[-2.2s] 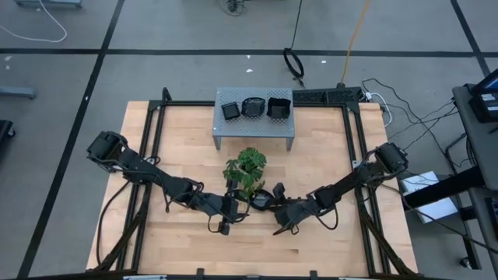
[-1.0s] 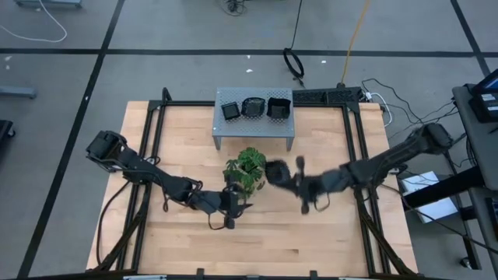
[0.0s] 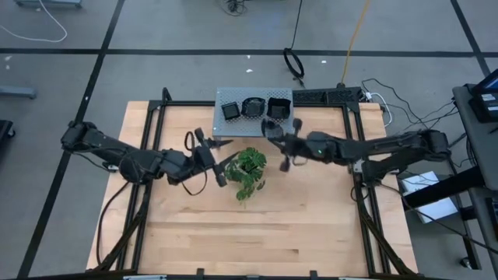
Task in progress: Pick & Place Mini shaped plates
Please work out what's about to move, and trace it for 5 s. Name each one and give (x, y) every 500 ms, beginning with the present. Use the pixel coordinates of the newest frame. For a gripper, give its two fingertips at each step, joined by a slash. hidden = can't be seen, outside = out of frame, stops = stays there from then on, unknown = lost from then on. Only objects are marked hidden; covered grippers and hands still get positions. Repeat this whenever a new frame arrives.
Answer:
black oval mini plate: (272, 131) (259, 113) (254, 106) stops
robot's left gripper: (235, 141)/(240, 152) (224, 124)/(231, 134) (216, 117)/(223, 127) stops
robot's right gripper: (269, 139)/(269, 139) (253, 109)/(253, 109) (253, 102)/(253, 102) (248, 109)/(253, 103) (265, 119)/(268, 111) (261, 119)/(262, 110) (261, 114)/(262, 107) (258, 115)/(260, 108) (259, 113)/(260, 111) stops

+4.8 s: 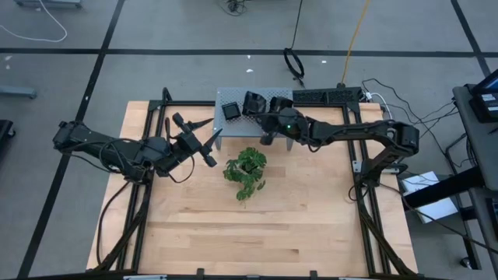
robot's right gripper: (258, 112)/(258, 112) (256, 112)/(256, 112) (255, 110)/(255, 110) (257, 106)/(258, 106) (251, 108)/(254, 105) (251, 110)/(255, 105) (276, 120)/(279, 114) (290, 135)/(292, 130) (291, 150)/(292, 144) (295, 155)/(296, 149) (297, 147)/(299, 142)

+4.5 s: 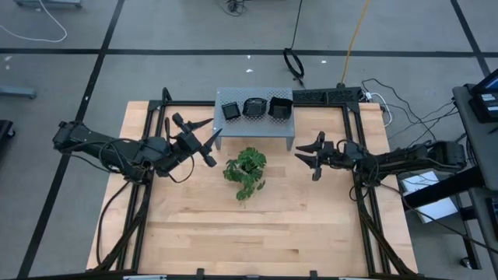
robot's left gripper: (215, 118)/(223, 128) (215, 118)/(223, 128) (215, 118)/(223, 128) (212, 118)/(220, 128) (197, 125)/(201, 133) (186, 134)/(189, 142) (189, 139)/(192, 147) stops

